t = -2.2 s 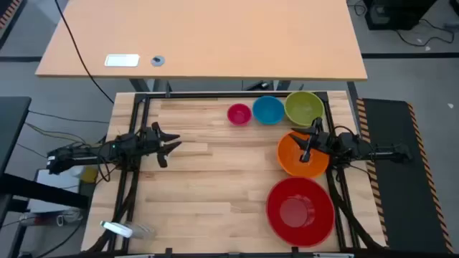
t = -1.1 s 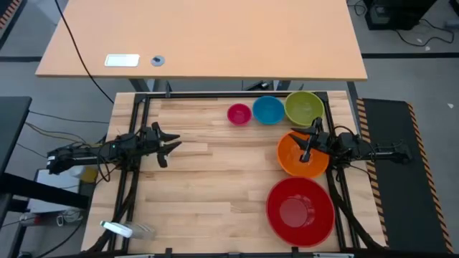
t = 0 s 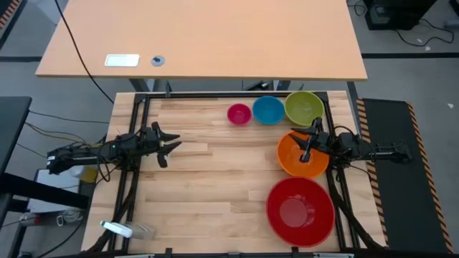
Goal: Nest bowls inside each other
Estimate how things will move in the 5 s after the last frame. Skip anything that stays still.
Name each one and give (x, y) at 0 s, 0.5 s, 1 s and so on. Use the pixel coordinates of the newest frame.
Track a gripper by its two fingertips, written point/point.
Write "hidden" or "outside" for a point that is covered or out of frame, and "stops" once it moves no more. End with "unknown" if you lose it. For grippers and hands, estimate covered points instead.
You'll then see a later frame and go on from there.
orange bowl: (303, 154) (303, 154) (303, 154) (303, 154) (303, 154) (303, 154) (303, 154) (303, 154) (301, 154) (296, 152) (271, 145)
robot's left gripper: (180, 137)/(181, 143) (176, 130)/(175, 134) (159, 114)/(157, 116) (163, 115)/(161, 117) (166, 117)/(162, 117) (181, 119)/(181, 120) (197, 118)/(201, 119) (202, 124)/(205, 127) stops
robot's right gripper: (289, 134)/(291, 128) (289, 133)/(291, 128) (303, 111)/(304, 110) (305, 108)/(306, 108) (307, 107)/(306, 107) (293, 116)/(296, 115) (288, 136)/(291, 131) (304, 135)/(312, 130) (306, 137)/(313, 132) (306, 139)/(308, 137) (284, 132)/(285, 131)

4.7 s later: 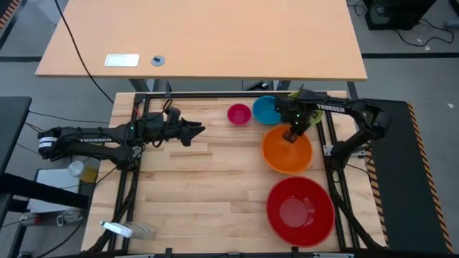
orange bowl: (287, 149) (261, 143) (257, 161) (284, 189) (300, 207) stops
robot's left gripper: (202, 124)/(205, 127) (202, 123)/(205, 127) (200, 115)/(204, 119) (201, 112)/(204, 117) (201, 111)/(204, 116) (201, 112)/(205, 119) (202, 111)/(205, 119) (202, 110)/(204, 118) (202, 113)/(205, 120) stops
robot's right gripper: (298, 135)/(300, 133) (276, 131)/(277, 130) (269, 148)/(270, 147) (292, 172)/(292, 170) (299, 183)/(298, 181) (302, 187)/(302, 176) (295, 163)/(297, 152) (294, 128)/(304, 124) (300, 121)/(309, 118) (297, 111)/(307, 110) (292, 122)/(300, 117)

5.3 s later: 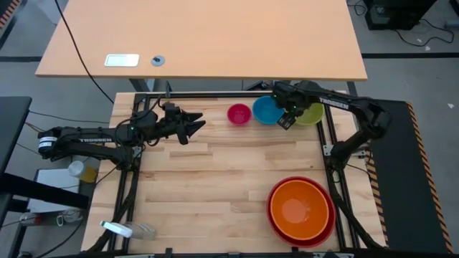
green bowl: (304, 108) (306, 108) (306, 108) (308, 113) (294, 115) (285, 144) (286, 169) (291, 200) (295, 205) (300, 211) (300, 212)
robot's left gripper: (203, 114)/(205, 122) (203, 115)/(206, 122) (203, 115)/(206, 122) (203, 115)/(206, 122) (210, 119)/(215, 123) (226, 121)/(234, 127) (228, 118)/(236, 122) (235, 132)/(242, 138) (236, 144)/(242, 151) stops
robot's right gripper: (290, 120)/(297, 113) (295, 125)/(299, 118) (294, 126)/(297, 122) (298, 130)/(298, 129) (293, 134)/(294, 133) (298, 165)/(298, 164) (304, 186)/(303, 184) (312, 221)/(311, 219) (319, 237)/(318, 235) (314, 233)/(313, 231) (321, 243)/(317, 231)

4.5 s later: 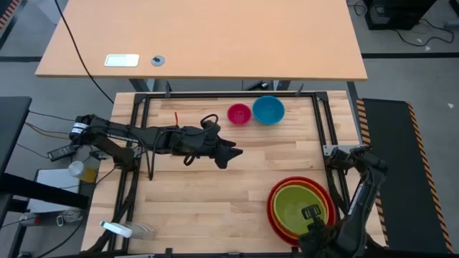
robot's left gripper: (235, 144)/(242, 151) (235, 145)/(241, 153) (235, 145)/(241, 153) (234, 147)/(241, 155) (231, 152)/(237, 164) (228, 148)/(235, 159) (220, 135)/(228, 143) (217, 125)/(224, 129) (217, 129)/(223, 134) stops
robot's right gripper: (314, 233)/(313, 231) (321, 243)/(317, 231) (314, 237)/(312, 223) (316, 236)/(314, 224) (291, 210)/(292, 198) (275, 163)/(279, 155) (258, 129)/(262, 124) (252, 119)/(259, 114) (257, 123)/(265, 117) (265, 126)/(268, 119) (266, 143)/(267, 137)

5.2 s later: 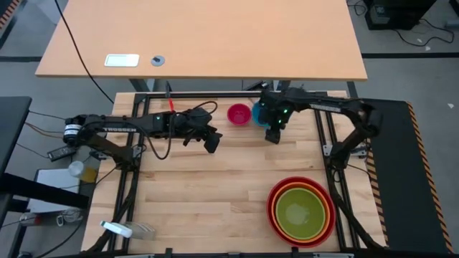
blue bowl: (268, 113) (268, 113) (268, 113) (270, 114) (273, 115) (276, 116) (277, 118) (277, 122) stops
robot's right gripper: (268, 139)/(270, 133) (277, 109)/(284, 106) (280, 116)/(287, 113) (284, 118)/(289, 115) (286, 119)/(291, 115) (277, 108)/(282, 103) (278, 127)/(281, 121) (270, 145)/(271, 140) (276, 111)/(280, 107) (288, 122)/(298, 116) (286, 124)/(296, 123)

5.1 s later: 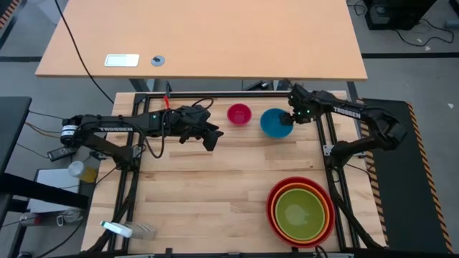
blue bowl: (277, 123) (277, 123) (277, 123) (276, 135) (291, 191) (297, 209) (299, 210) stops
robot's left gripper: (219, 127)/(223, 133) (220, 127)/(224, 132) (217, 120)/(224, 124) (220, 117)/(228, 121) (226, 130)/(231, 136) (226, 133)/(231, 139) (223, 129)/(229, 134) (222, 126)/(228, 131) (223, 125)/(229, 131) (218, 125)/(225, 132) (229, 121)/(232, 129)
robot's right gripper: (286, 124)/(295, 123) (288, 125)/(291, 124) (287, 117)/(288, 116) (283, 126)/(284, 125) (290, 175)/(290, 174) (299, 193)/(299, 191) (303, 199)/(304, 192) (305, 187)/(308, 175) (278, 152)/(281, 140) (247, 125)/(252, 117) (259, 122)/(265, 115)

